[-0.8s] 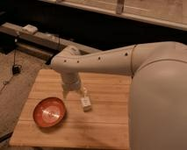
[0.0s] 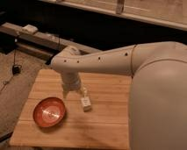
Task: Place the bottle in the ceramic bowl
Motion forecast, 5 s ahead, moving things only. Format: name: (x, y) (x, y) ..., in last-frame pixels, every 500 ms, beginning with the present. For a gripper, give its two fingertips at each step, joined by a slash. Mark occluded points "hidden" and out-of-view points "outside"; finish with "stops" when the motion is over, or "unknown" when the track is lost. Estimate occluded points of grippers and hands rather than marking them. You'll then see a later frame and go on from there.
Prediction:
small bottle with white label: (86, 102) (86, 102) (86, 102) (86, 102) (86, 102) (86, 102) (86, 102) (86, 102) (86, 102) (86, 99) (83, 95)
robot's right gripper: (66, 99)/(84, 97) (66, 99)/(84, 97) (66, 99)/(84, 97) (66, 99)/(84, 96) (73, 97)/(90, 94) (77, 96)/(92, 93) (77, 97)/(92, 94) (78, 99)/(92, 96) (79, 101)/(92, 98) (83, 99)/(87, 98) (82, 94)/(83, 94)

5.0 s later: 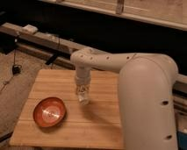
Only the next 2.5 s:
small bottle with white label: (83, 95) (67, 93) (59, 97) (56, 102) (53, 106) (50, 111)
robot's right gripper: (82, 94)/(83, 94) (67, 93)/(68, 92) (59, 98)/(60, 97) (51, 105)/(61, 100) (44, 110)/(61, 99) (42, 112)/(58, 100)

